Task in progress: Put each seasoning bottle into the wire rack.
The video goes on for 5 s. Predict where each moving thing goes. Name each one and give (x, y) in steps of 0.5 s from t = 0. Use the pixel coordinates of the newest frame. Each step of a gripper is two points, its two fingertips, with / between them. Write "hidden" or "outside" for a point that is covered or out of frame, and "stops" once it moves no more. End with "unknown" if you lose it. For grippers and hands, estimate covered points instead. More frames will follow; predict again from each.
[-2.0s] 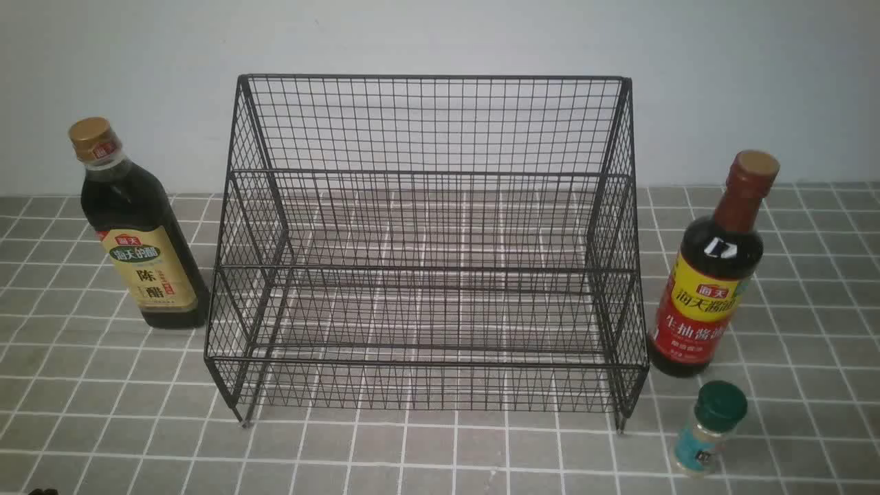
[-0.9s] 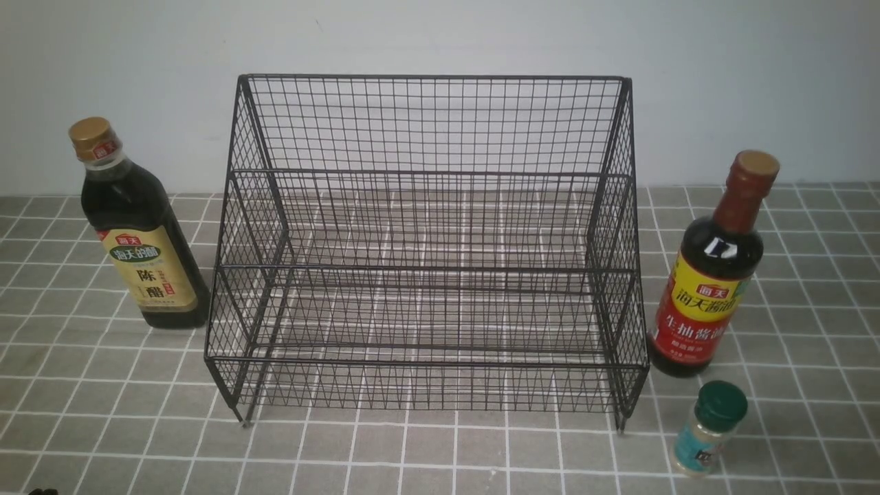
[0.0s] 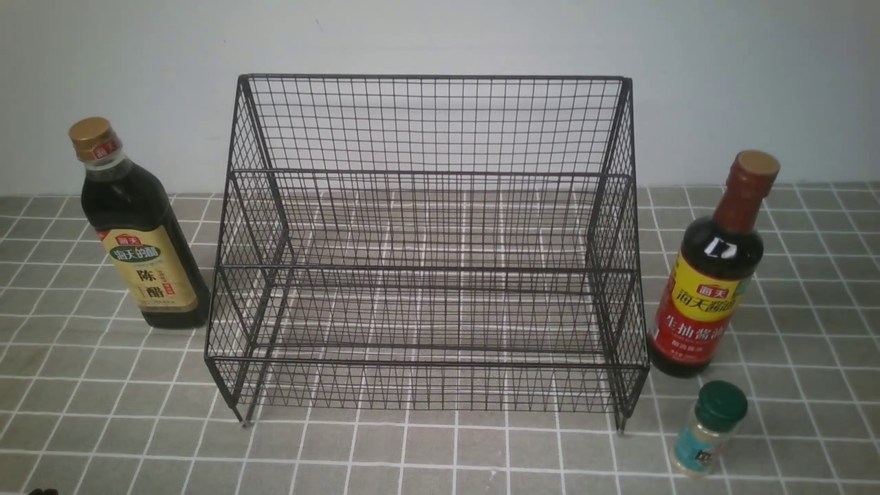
soy sauce bottle with red and yellow label: (710, 275) (710, 275) (710, 275) (714, 276) (750, 239) (786, 88) (630, 130) (568, 208) (561, 247) stops
small spice jar with green cap: (710, 428) (710, 428) (710, 428) (710, 428) (710, 428) (710, 428) (710, 428) (710, 442) (710, 451) stops
robot's left gripper: outside outside outside outside outside outside outside outside outside (16, 467)/(16, 467) outside
robot's right gripper: outside (839, 121)/(852, 119) (718, 141)/(790, 127) (699, 203)/(767, 195) (748, 178)/(784, 171) outside outside (540, 141)/(570, 129) (530, 188)/(562, 175) (560, 127)/(613, 106) outside

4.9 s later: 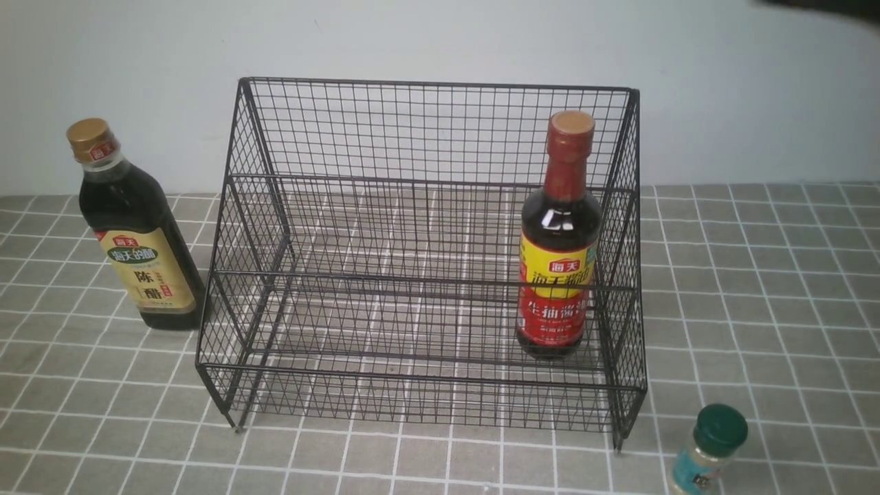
dark vinegar bottle with beige label: (139, 234) (139, 234) (139, 234) (139, 234) (139, 234) (77, 67) (210, 11) (282, 94) (331, 172) (334, 172) (339, 172)
robot's left gripper: outside (50, 221)/(60, 220) (37, 166)/(100, 157) (59, 154)/(122, 145) (88, 144)/(128, 139) outside outside outside (302, 71)/(336, 72) (297, 69)/(340, 70) (263, 2)/(332, 0)

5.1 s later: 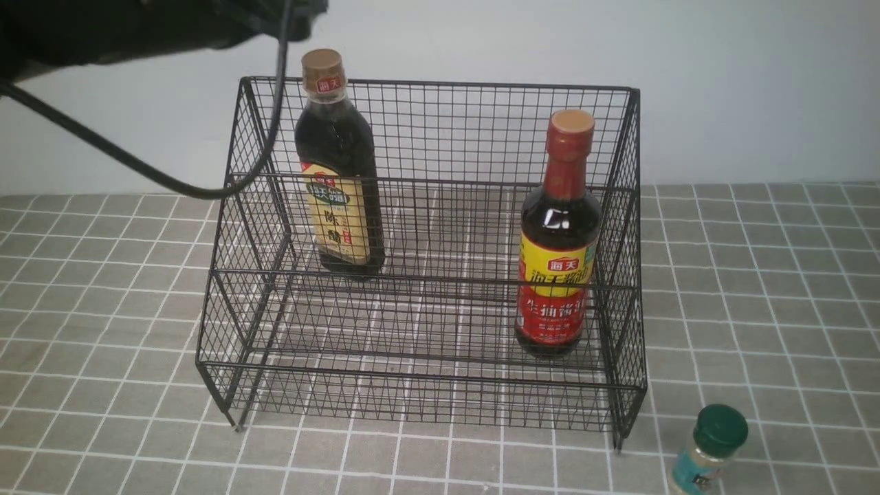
robot's left gripper: outside (236, 190)/(236, 190) (327, 162)/(327, 162) (355, 176)/(355, 176) (363, 155)/(363, 155) (354, 123)/(354, 123) (337, 132)/(337, 132) (352, 153)/(352, 153) (310, 153)/(310, 153) (121, 413)/(121, 413) outside
robot's right gripper: outside outside outside outside outside outside outside outside outside (806, 364)/(809, 362) (708, 412)/(774, 394)

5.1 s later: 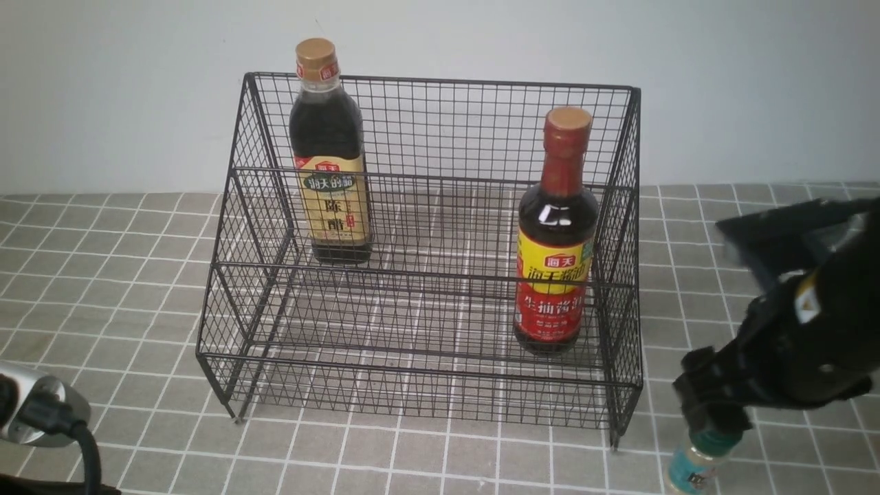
soy sauce bottle with red and yellow label: (557, 242) (557, 242) (557, 242) (555, 241) (553, 241) (539, 242) stops
small spice jar with green cap: (705, 450) (705, 413) (696, 355) (639, 356) (583, 357) stops
robot's left gripper: outside outside outside outside outside outside (104, 462)/(104, 462) (111, 388)/(111, 388) (68, 461)/(68, 461) (54, 471)/(54, 471) (3, 439)/(3, 439)
robot's right gripper: (699, 421)/(770, 401) (689, 442)/(729, 430) (700, 285)/(747, 276) (605, 276)/(649, 260) (562, 339)/(601, 323) (535, 311)/(595, 286) outside outside outside stops

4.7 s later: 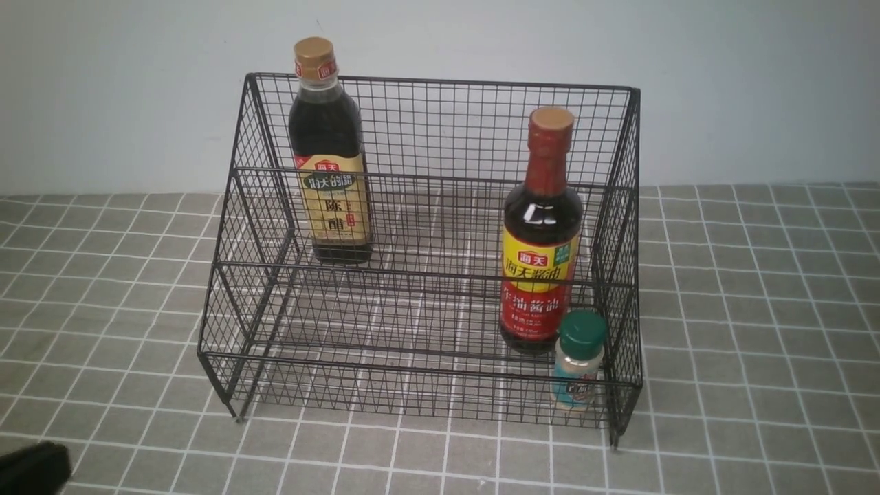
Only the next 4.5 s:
robot's left gripper: (40, 466)/(40, 466) (19, 487)/(19, 487) outside stops

